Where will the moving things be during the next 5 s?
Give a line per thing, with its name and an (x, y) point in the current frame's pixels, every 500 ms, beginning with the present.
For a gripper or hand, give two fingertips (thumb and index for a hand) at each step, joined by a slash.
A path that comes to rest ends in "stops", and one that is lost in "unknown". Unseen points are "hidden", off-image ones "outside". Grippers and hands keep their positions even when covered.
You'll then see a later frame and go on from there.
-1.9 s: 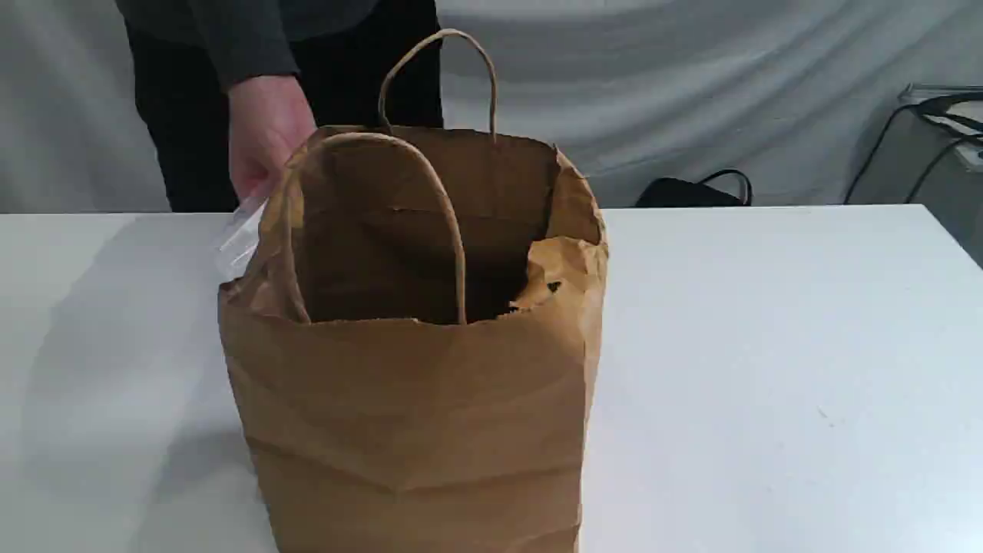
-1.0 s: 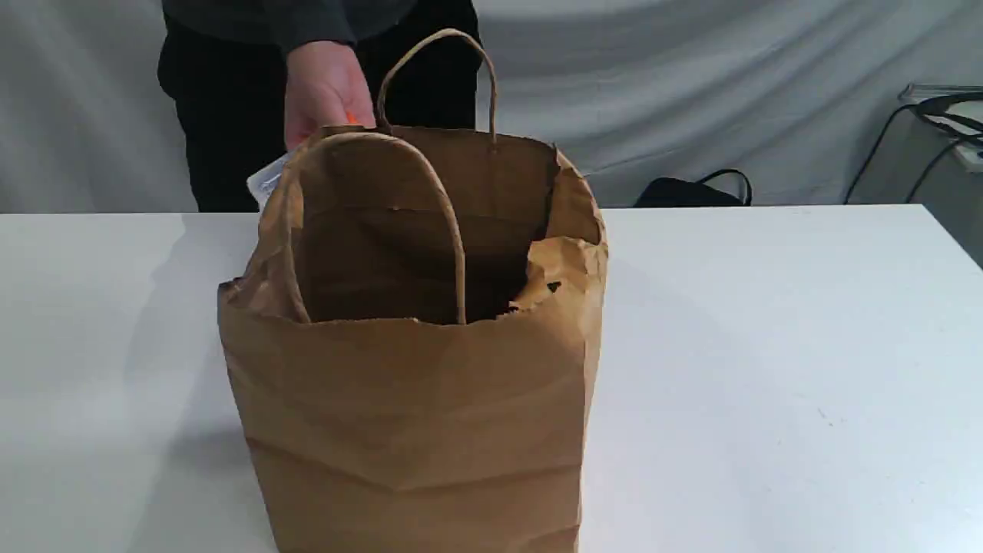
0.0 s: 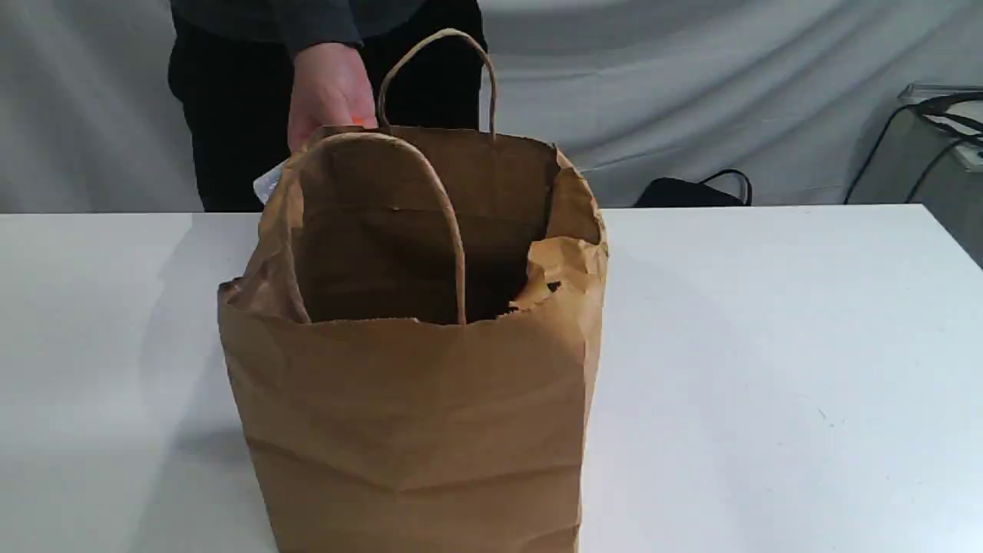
clear tube with orange cap: (313, 158) (303, 163) (293, 167) (283, 172) (288, 178) (290, 181) (229, 190) (204, 201) (209, 199) stops
clear tube with orange cap: hidden hidden hidden (292, 207) (296, 211) (298, 214) (238, 232) (214, 237) (219, 233) stops
person's hand: (346, 164)/(327, 201) (336, 168)/(318, 205) (326, 172)/(310, 209) (316, 175)/(301, 214) (324, 180)/(308, 216) (327, 184)/(310, 220) (267, 190)/(258, 238) (247, 214)/(238, 260) (252, 210)/(244, 255) stops
robot's right gripper: outside outside outside outside (708, 94)/(727, 90) (538, 213)/(573, 124) (440, 296)/(476, 221) (412, 342)/(449, 281) (410, 351)/(441, 300) (402, 280)/(409, 272) (405, 275)/(406, 275)

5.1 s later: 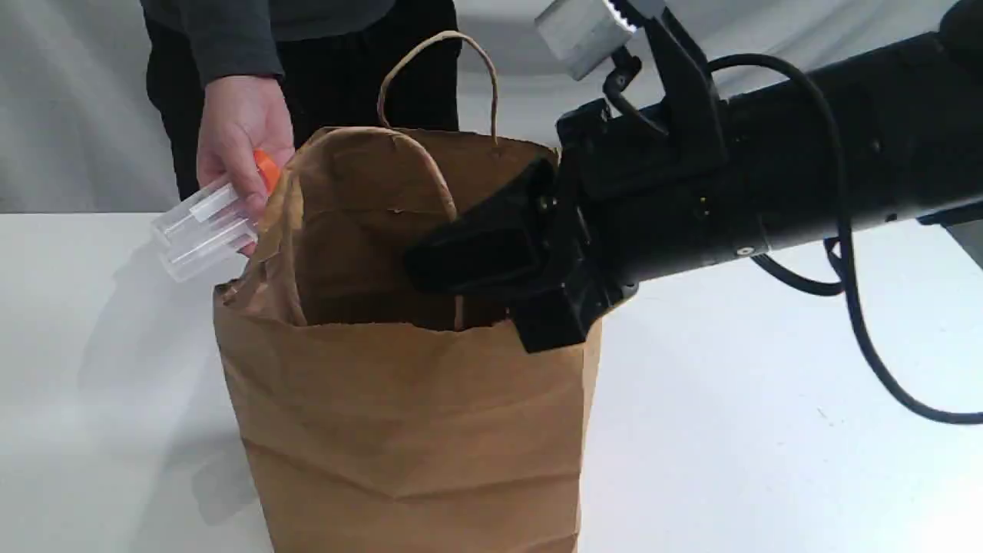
brown paper bag: (415, 349) (415, 349) (415, 349) (415, 349) (417, 343) (425, 338) (438, 339) (456, 338) (468, 326) (472, 321) (457, 303)
person's hand: (258, 207)/(250, 253) (249, 212)/(241, 260) (249, 206)/(241, 253) (249, 202)/(241, 251) (251, 200)/(244, 249) (252, 199)/(245, 249) (294, 176)/(286, 216) (385, 125)/(369, 143) (412, 95)/(384, 111) outside outside
robot's left gripper: outside outside (282, 19)/(301, 31) (332, 98)/(369, 141) (355, 123)/(393, 161) (397, 152)/(407, 162) (390, 173)/(390, 173) (351, 198)/(352, 198) (349, 209)/(349, 209) (349, 188)/(349, 188) (350, 129)/(350, 129)
robot's right gripper: (405, 275)/(406, 275) (405, 275)/(405, 274) (405, 275)/(405, 274) (405, 274)/(405, 274) (405, 274)/(405, 274) (405, 274)/(405, 274) (396, 228)/(396, 228) (401, 13)/(401, 13) (406, 9)/(407, 9) (423, 15)/(423, 15) (474, 159)/(475, 158)

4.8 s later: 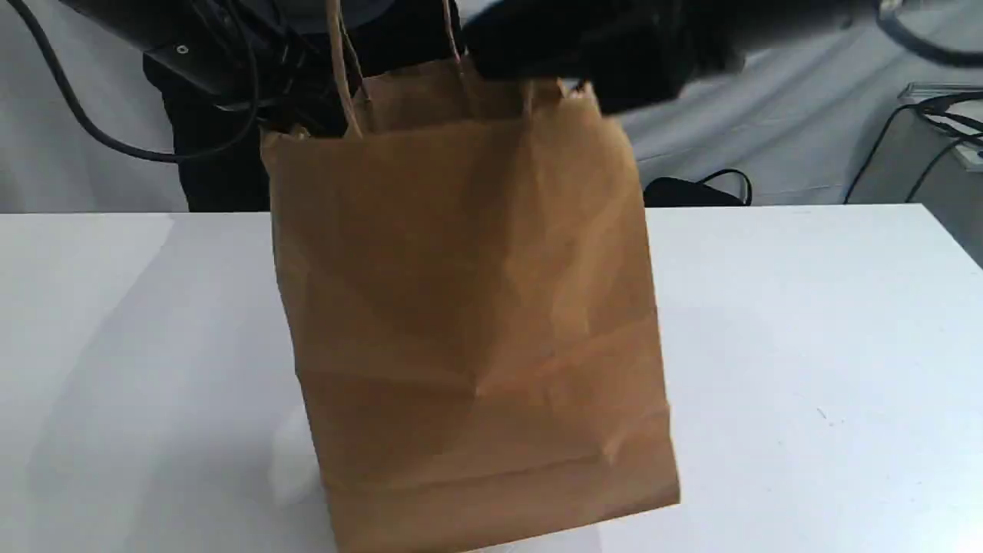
brown paper bag: (468, 304) (441, 301) (452, 333) stops
robot's left gripper: (345, 134)/(345, 134) (362, 125)/(362, 125) (375, 153)/(375, 154) (364, 143)/(402, 156) (348, 121)/(397, 139) (302, 160)/(334, 178) (274, 126)/(274, 126) (189, 49)/(189, 49) (50, 261)/(50, 261) outside outside
robot's right gripper: (466, 68)/(466, 68) (480, 242)/(480, 242) (482, 246)/(483, 245) (466, 264)/(498, 228) (460, 250)/(523, 186) (529, 240)/(589, 157) (758, 253)/(758, 253) outside outside outside outside

